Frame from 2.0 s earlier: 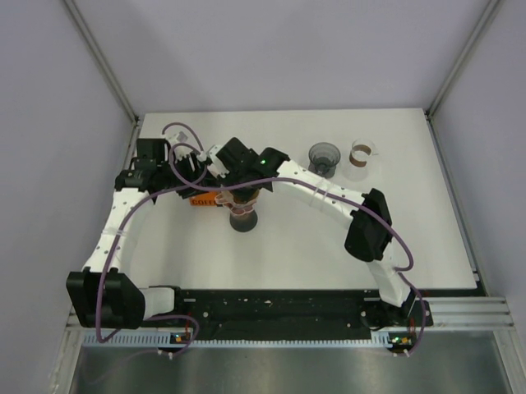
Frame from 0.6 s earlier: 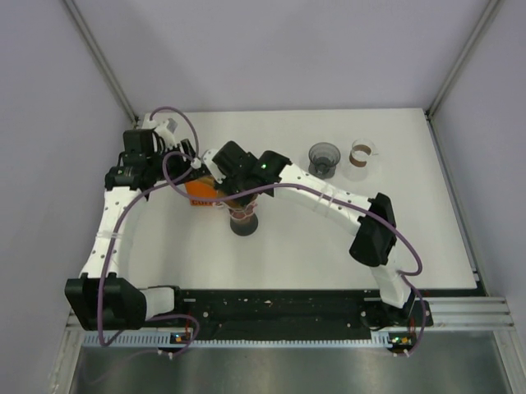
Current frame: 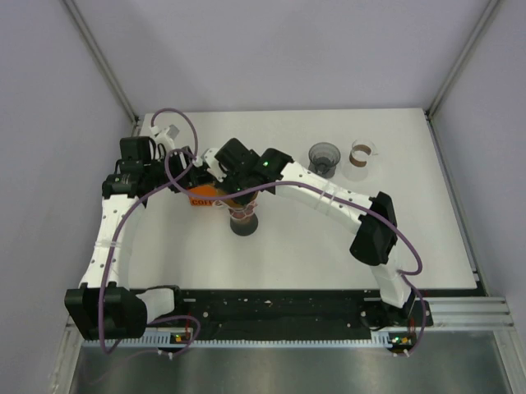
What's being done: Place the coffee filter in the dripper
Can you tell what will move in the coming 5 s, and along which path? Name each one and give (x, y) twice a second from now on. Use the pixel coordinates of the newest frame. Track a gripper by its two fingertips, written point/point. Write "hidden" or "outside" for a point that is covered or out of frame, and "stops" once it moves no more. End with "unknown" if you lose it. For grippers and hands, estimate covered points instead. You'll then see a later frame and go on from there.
robot's left gripper: (205, 183)/(216, 179) (212, 191)/(219, 184) (207, 191)/(215, 186) (213, 196)/(221, 192) (210, 190)/(219, 186) (213, 197)/(222, 192) (213, 195)/(220, 192) (213, 195)/(220, 192) (212, 195)/(220, 193) (209, 191)/(221, 188) (198, 179)/(214, 177)
robot's right gripper: (236, 201)/(236, 200) (238, 204)/(238, 204) (237, 204)/(237, 203) (237, 204)/(237, 204) (236, 203)/(236, 202) (236, 203)/(236, 202) (236, 202)/(236, 201) (235, 194)/(235, 194) (238, 178)/(239, 177) (293, 148)/(310, 140) (376, 137)/(399, 141)

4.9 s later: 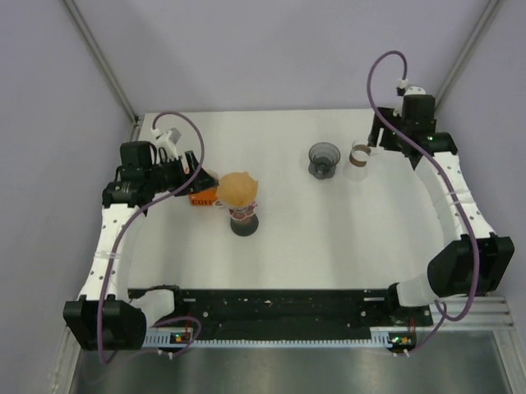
glass carafe with brown collar: (359, 159) (359, 159) (359, 162) (335, 187) (305, 204) (304, 209) stops
grey transparent dripper: (324, 159) (324, 159) (324, 159) (324, 159) (324, 159) (324, 159) (324, 159) (324, 159) (323, 158) (322, 156) (322, 140)
robot's left gripper: (202, 185)/(218, 183) (192, 182)/(210, 180) (189, 182)/(207, 180) (188, 182)/(207, 180) (186, 181)/(205, 179) stops
robot's right gripper: (369, 138)/(393, 141) (370, 149)/(382, 151) (374, 152)/(374, 152) (345, 176)/(346, 176) (317, 194)/(318, 194) (310, 197)/(315, 194) (320, 158)/(339, 154) (319, 171)/(335, 171) (320, 176)/(329, 175) (326, 169)/(328, 168) (333, 155)/(335, 154)

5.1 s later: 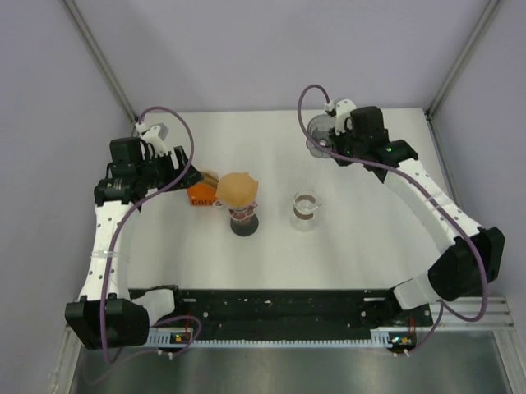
orange coffee filter box: (203, 189) (203, 189) (203, 189) (203, 189) (203, 189) (203, 189) (203, 189) (202, 189) (195, 190) (186, 194) (182, 199)
grey transparent dripper: (321, 136) (305, 183) (305, 191) stops
brown paper coffee filter: (205, 184) (205, 184) (205, 184) (205, 184) (205, 184) (205, 184) (204, 184) (203, 184) (198, 186) (189, 191) (185, 195)
robot's left gripper: (184, 179)/(202, 176) (183, 179)/(201, 176) (182, 179)/(200, 176) (182, 179)/(200, 176) (180, 178)/(199, 176) (172, 172)/(187, 172) (177, 172)/(187, 172) (184, 173)/(184, 173) (173, 175)/(173, 175) (163, 175)/(163, 175) (160, 187)/(160, 187)
robot's right gripper: (333, 154)/(335, 153) (322, 200)/(325, 198) (324, 207)/(326, 205) (322, 205)/(324, 203) (316, 210)/(332, 195) (321, 193)/(345, 176) (323, 193)/(347, 177) (322, 194)/(346, 177) (308, 177)/(330, 157) (234, 203)/(242, 180) (200, 224)/(202, 215)

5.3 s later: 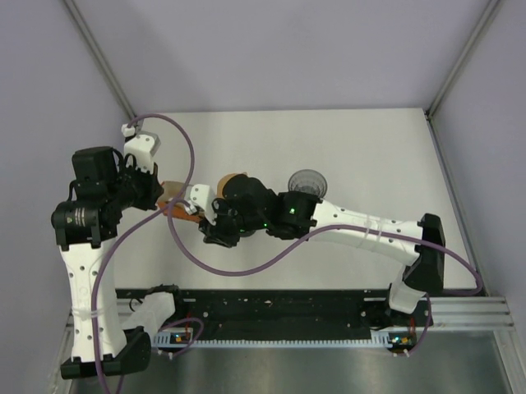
robot's right gripper: (204, 240)/(206, 233) (201, 233)/(203, 225) (204, 225)/(206, 219) (205, 216)/(208, 210) (201, 209)/(205, 199) (201, 207)/(206, 196) (198, 197)/(203, 188) (203, 205)/(208, 196) (209, 218)/(212, 211) (208, 221)/(211, 215) (205, 216)/(205, 215)

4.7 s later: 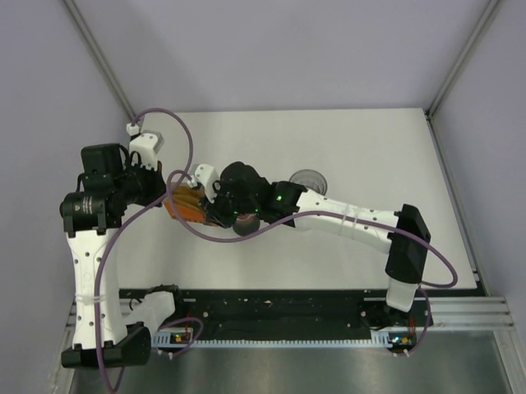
brown paper coffee filter: (192, 200) (194, 203) (196, 200) (216, 189) (252, 170) (261, 170) (249, 190) (233, 209) (224, 211) stops
robot's left gripper: (169, 190)/(169, 190) (169, 191)/(169, 191) (167, 192)/(167, 192) (165, 186)/(165, 186) (171, 183)/(171, 183) (175, 187)/(181, 187) (160, 167)/(183, 173) (189, 173)/(205, 187) (208, 189)/(217, 196) (212, 188)/(221, 198) (214, 196)/(222, 204)
robot's right gripper: (205, 219)/(208, 214) (205, 215)/(206, 215) (209, 208)/(209, 207) (228, 195)/(228, 195) (273, 175)/(273, 175) (283, 173)/(283, 172) (272, 197)/(272, 196) (249, 211)/(249, 210) (238, 212)/(238, 211) stops

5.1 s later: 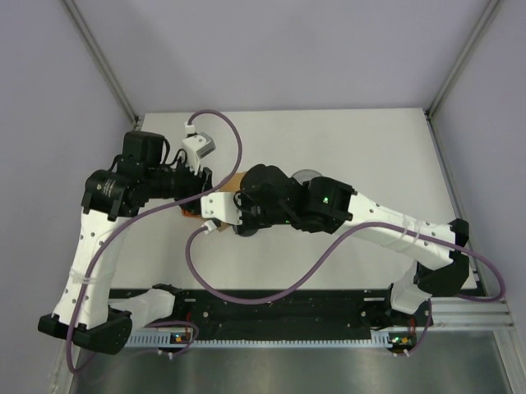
brown paper coffee filter: (221, 209) (207, 182) (192, 151) (187, 136) (191, 136) (196, 142) (199, 141) (193, 153) (192, 149) (195, 144) (196, 141)
robot's left gripper: (215, 197)/(223, 204) (218, 200)/(218, 200) (186, 151)/(186, 151) (172, 135)/(172, 135) (176, 135)/(176, 135) (176, 131)/(176, 131) (178, 130)/(181, 132) (182, 131)/(192, 137) (183, 131)/(183, 131) (173, 123)/(173, 123) (177, 123)/(177, 123)
robot's right gripper: (241, 211)/(241, 210) (241, 209)/(241, 208) (234, 209)/(238, 188) (212, 132)/(236, 123) (186, 129)/(204, 131) (188, 142)/(189, 142) (194, 139)/(194, 139) (193, 134)/(194, 134) (188, 134)/(195, 132) (201, 130)/(202, 129) (198, 127)/(208, 124)

